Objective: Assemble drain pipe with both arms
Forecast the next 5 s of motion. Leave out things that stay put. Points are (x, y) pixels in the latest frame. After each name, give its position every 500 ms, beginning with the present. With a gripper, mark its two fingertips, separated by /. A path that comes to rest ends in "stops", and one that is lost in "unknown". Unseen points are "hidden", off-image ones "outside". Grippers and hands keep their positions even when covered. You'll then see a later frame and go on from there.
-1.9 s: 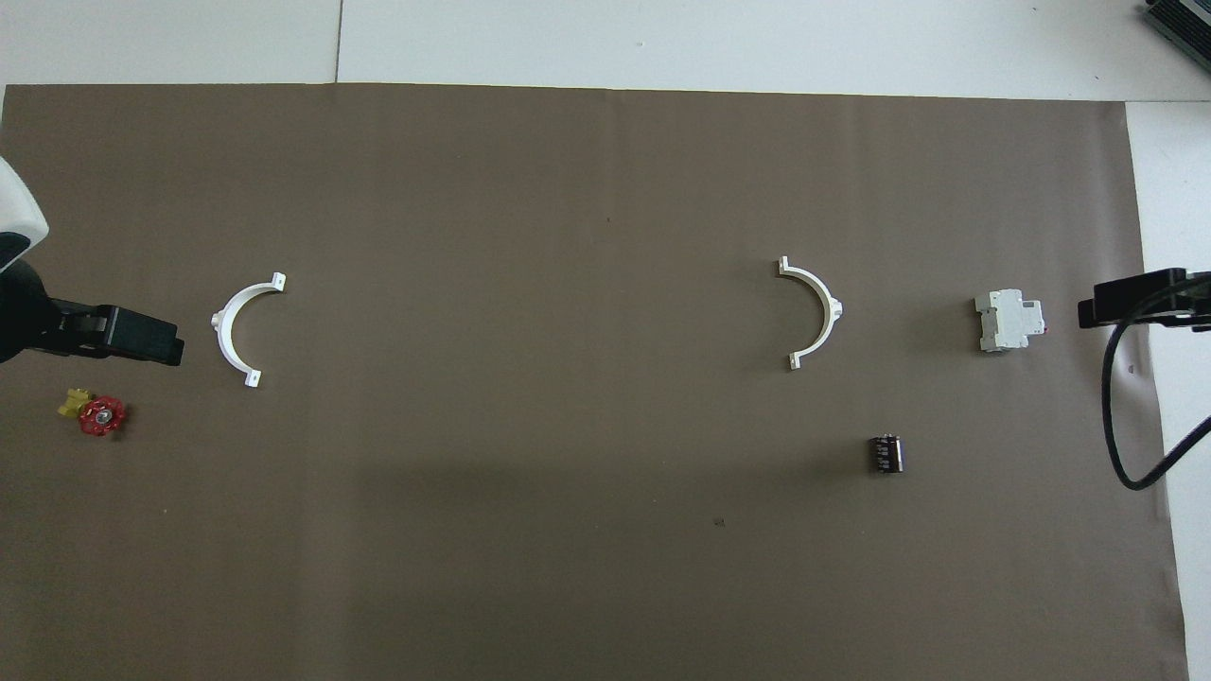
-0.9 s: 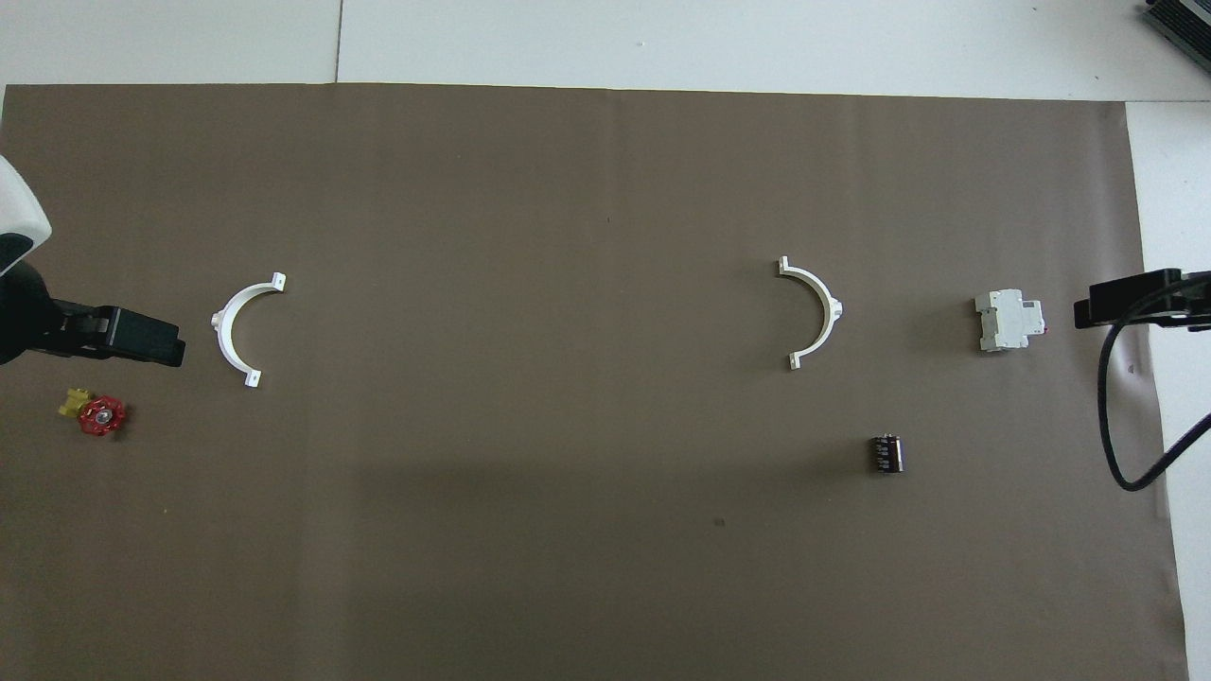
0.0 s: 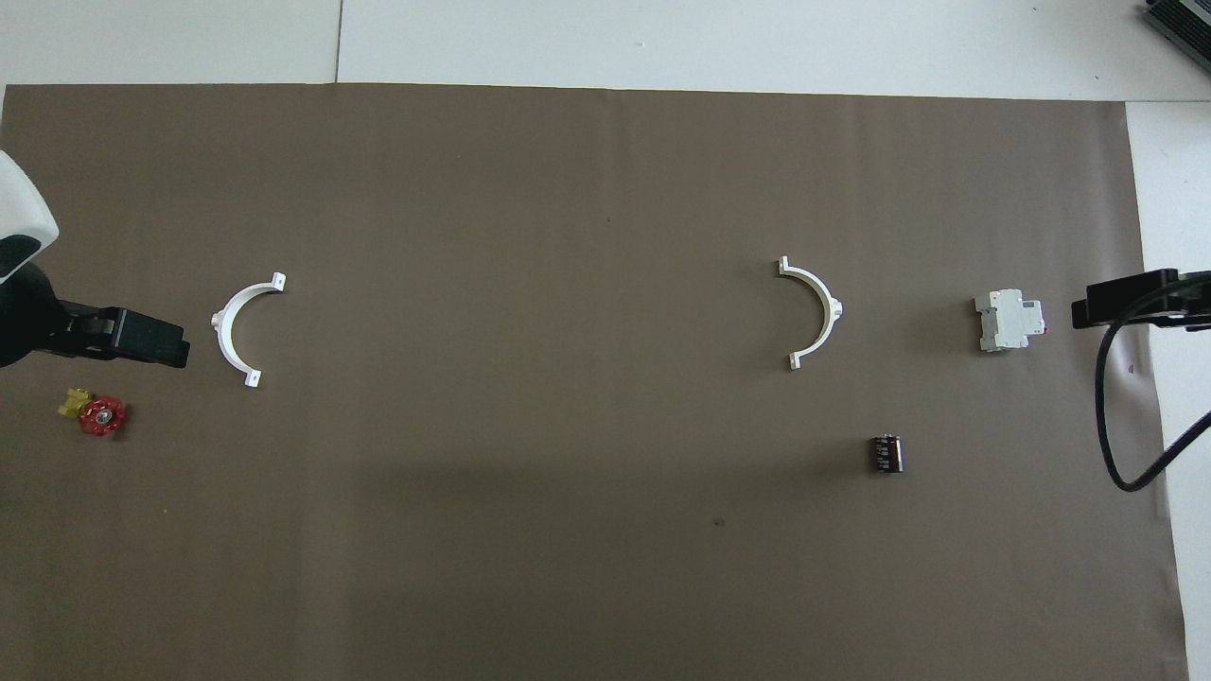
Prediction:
robot's left gripper: (170, 350)/(65, 342) (170, 350)/(64, 342) (170, 353)/(65, 340) (170, 353)/(65, 340) (169, 353)/(64, 340) (169, 354)/(65, 341) (170, 354)/(65, 341) (165, 353)/(60, 341) (143, 351)/(37, 342) stops
robot's right gripper: (1192, 315)/(1084, 314) (1187, 317)/(1080, 315) (1105, 314)/(1009, 315) (1033, 280)/(949, 281) (944, 288)/(870, 291) (901, 282)/(835, 288) (879, 292)/(817, 301) (869, 295)/(808, 305) stops

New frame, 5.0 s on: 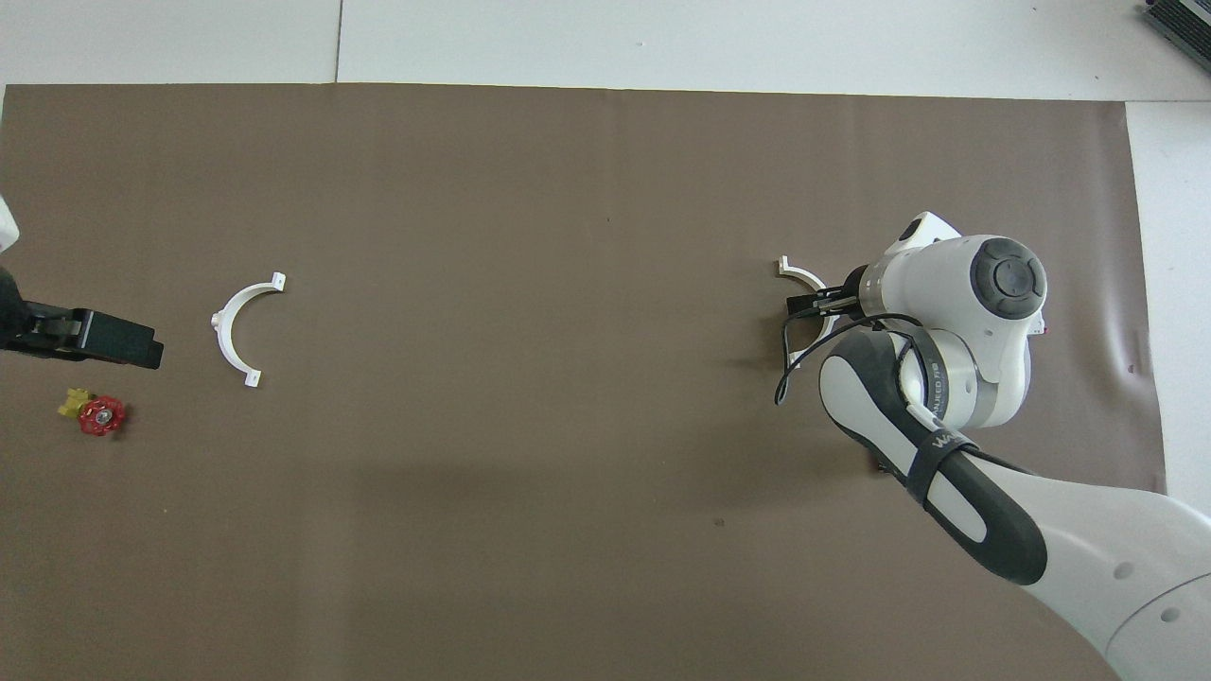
white half-ring pipe clamp: (812, 312) (812, 312) (812, 312) (812, 312) (800, 307) (789, 305) (736, 311) (704, 317) (672, 322) (648, 322) (626, 319)
robot's left gripper: (143, 351)/(37, 342) (143, 351)/(37, 342) (143, 351)/(37, 342) (143, 351)/(37, 342) (143, 351)/(37, 342) (143, 351)/(37, 342) (143, 351)/(37, 342) (143, 351)/(37, 342) (139, 351)/(33, 343) (108, 349)/(1, 346) (107, 349)/(1, 346)
robot's right gripper: (860, 292)/(800, 303) (862, 291)/(802, 302) (854, 292)/(806, 301) (841, 294)/(817, 298) (823, 294)/(810, 297) (812, 293)/(799, 295) (758, 307)/(745, 307) (741, 308)/(727, 310) (704, 307)/(690, 311) (675, 311)/(661, 314) (660, 304)/(646, 307)

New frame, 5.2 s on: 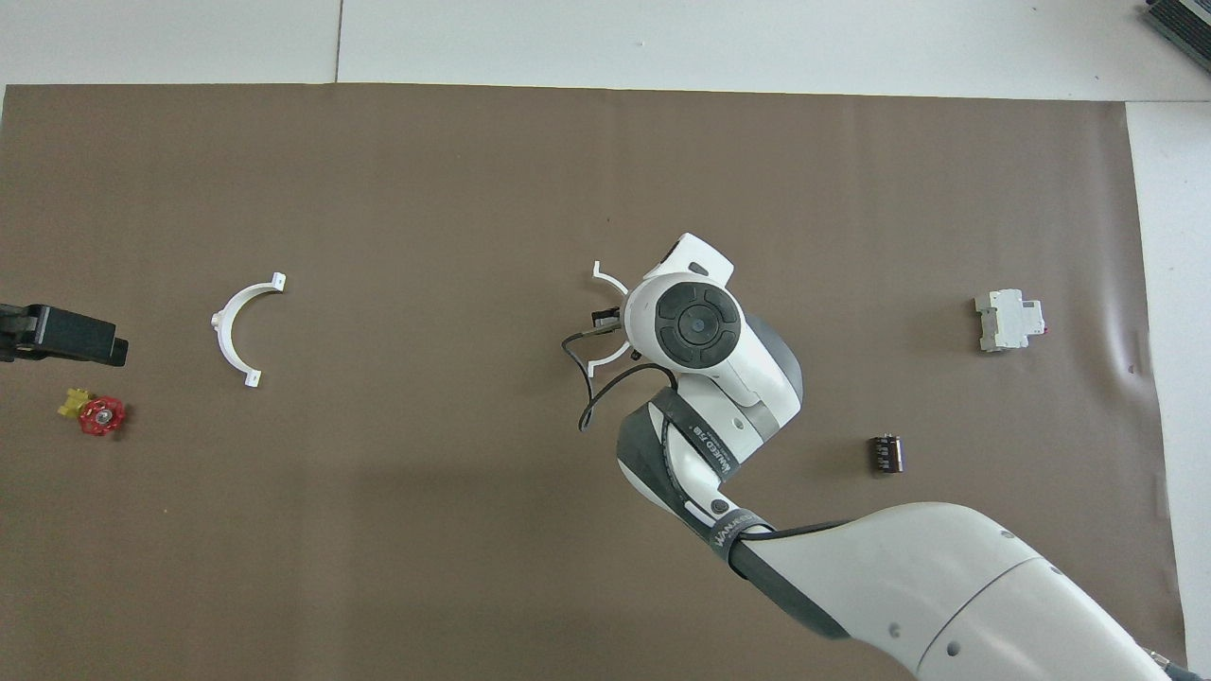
robot's left gripper: (106, 349)/outside (106, 349)/outside (106, 348)/outside (71, 319)/outside (94, 271)/(3, 277) (173, 285)/(98, 288) (221, 290)/(156, 293) (233, 298)/(176, 301) (222, 291)/(163, 295) (238, 312)/(180, 318) (237, 317)/(193, 321)
robot's right gripper: (648, 307)/(634, 309) (645, 307)/(632, 310) (646, 307)/(631, 310) (662, 306)/(614, 314) (681, 297)/(616, 305) (704, 280)/(633, 290) (835, 239)/(758, 261) (970, 238)/(887, 258) (1083, 275)/(987, 290) (1176, 304)/(1082, 313) (1094, 306)/(998, 301)

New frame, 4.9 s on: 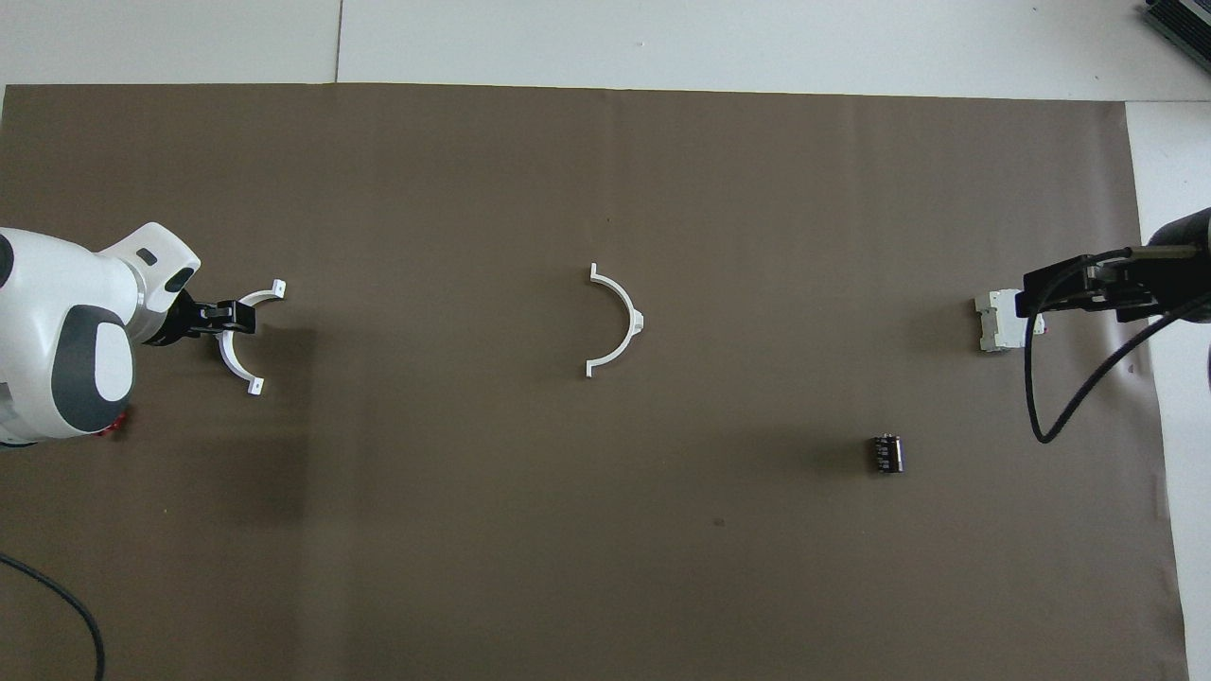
white half-ring pipe clamp: (246, 337) (255, 323) (340, 303) (414, 310) (479, 322) (536, 323) (547, 323) (553, 320) stops
robot's left gripper: (240, 319)/(188, 324) (226, 320)/(211, 321) (299, 289)/(283, 288) (391, 285)/(376, 281) (483, 310)/(470, 306) (514, 306)/(501, 301) (527, 308)/(514, 304) stops
robot's right gripper: (1111, 307)/(1015, 303) (1079, 308)/(983, 296) (1056, 312)/(961, 297) (1038, 312)/(944, 299) (1056, 310)/(961, 296) (1146, 307)/(1048, 304) (1162, 320)/(1062, 319) stops

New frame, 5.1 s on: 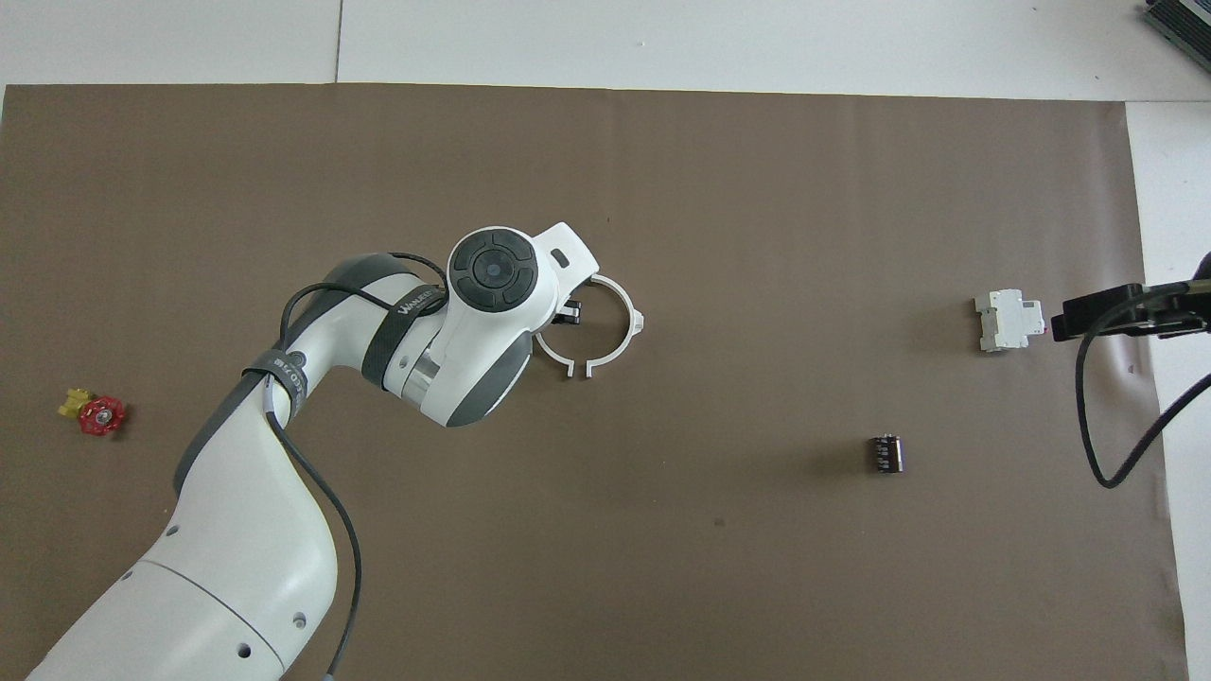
robot's left gripper: (535, 308)/(521, 307) (536, 310)/(523, 309) (540, 310)/(526, 308) (541, 309)/(527, 307) (541, 309)/(527, 307) (555, 308)/(518, 303) (569, 309)/(504, 301) (574, 307)/(509, 299) (578, 310)/(514, 302) (559, 298)/(489, 292) (456, 270)/(376, 267)

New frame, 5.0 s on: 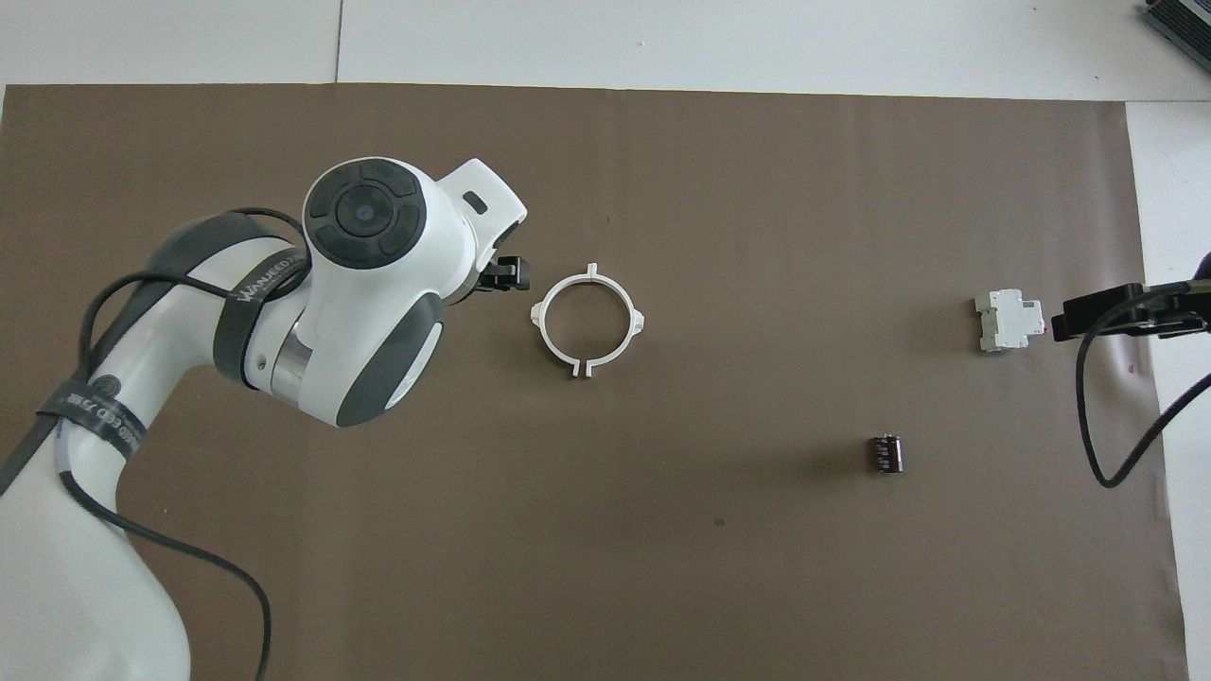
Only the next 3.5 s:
robot's left gripper: (453, 270)/(373, 267) (308, 270)/(226, 252) (196, 313)/(110, 282) (130, 377)/(29, 342) (101, 380)/outside (125, 379)/(22, 352) (133, 364)/(28, 354) (136, 343)/(29, 338)
robot's right gripper: (1163, 324)/(1064, 327) (1150, 324)/(1050, 326) (1134, 327)/(1034, 325) (1134, 327)/(1034, 325) (1134, 327)/(1034, 325) (1134, 327)/(1034, 325) (1141, 328)/(1039, 326) (1154, 336)/(1050, 334)

